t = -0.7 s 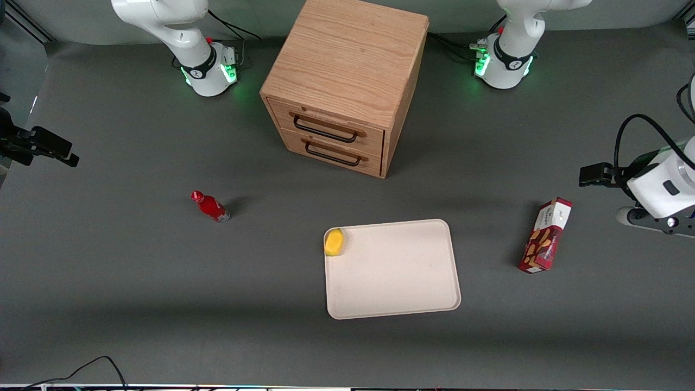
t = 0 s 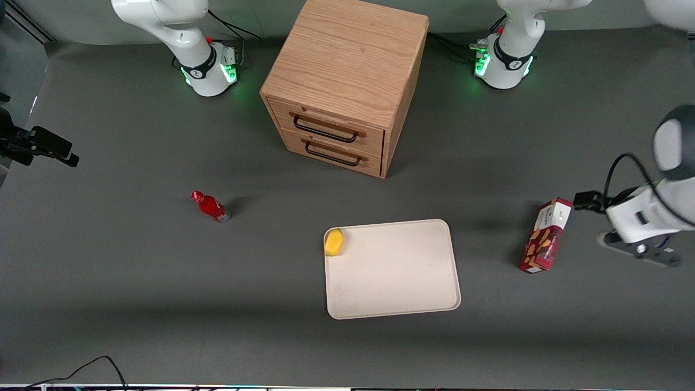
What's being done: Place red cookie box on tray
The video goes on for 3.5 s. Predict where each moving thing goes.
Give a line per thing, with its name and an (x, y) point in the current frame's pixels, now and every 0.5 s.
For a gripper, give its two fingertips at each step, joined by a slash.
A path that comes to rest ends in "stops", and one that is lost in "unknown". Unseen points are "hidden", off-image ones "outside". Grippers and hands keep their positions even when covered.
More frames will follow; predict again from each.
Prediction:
red cookie box: (545, 236) (549, 232) (553, 229) (534, 219) (463, 245) (447, 258) stops
right gripper: (574, 195)/(572, 209) (566, 202)/(564, 214) (558, 208)/(555, 220) (532, 202)/(530, 214) (451, 230)/(453, 242) (456, 229)/(457, 241) (495, 206)/(495, 218) (574, 159)/(573, 173)

